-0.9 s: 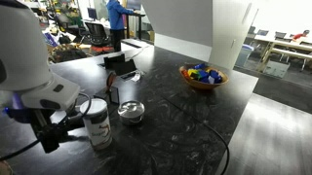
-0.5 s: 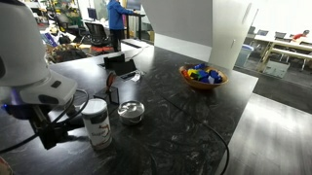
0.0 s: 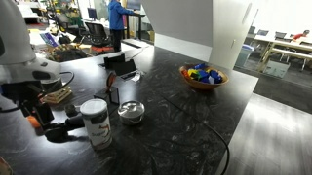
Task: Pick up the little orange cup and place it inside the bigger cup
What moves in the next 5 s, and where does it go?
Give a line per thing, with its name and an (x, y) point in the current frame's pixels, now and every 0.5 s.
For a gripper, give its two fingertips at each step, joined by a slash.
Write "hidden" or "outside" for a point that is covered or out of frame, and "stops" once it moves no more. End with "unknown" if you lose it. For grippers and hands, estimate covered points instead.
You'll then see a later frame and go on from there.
small orange cup: (36, 120) (36, 120) (36, 120) (36, 120) (36, 120) (36, 120) (36, 120) (36, 120) (37, 120) (40, 118) (44, 110)
gripper: (47, 127)/(30, 116) (50, 126)/(32, 115) (43, 126)/(23, 118) (51, 118)/(29, 112) (51, 116)/(29, 111) (47, 117)/(23, 113) (51, 119)/(26, 116) (50, 119)/(25, 117) (52, 122)/(28, 120) (48, 121)/(37, 120) (53, 116)/(43, 116)

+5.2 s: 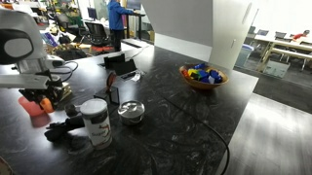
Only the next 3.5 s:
small orange cup: (46, 105) (41, 89) (34, 85) (32, 91) (31, 100) (33, 106) stops
gripper: (55, 108)/(45, 108) (52, 88)/(41, 88) (40, 85)/(29, 86) (38, 94)/(27, 95) (38, 98)/(26, 99) (39, 94)/(14, 98) (42, 91)/(15, 94) (44, 89)/(17, 92)

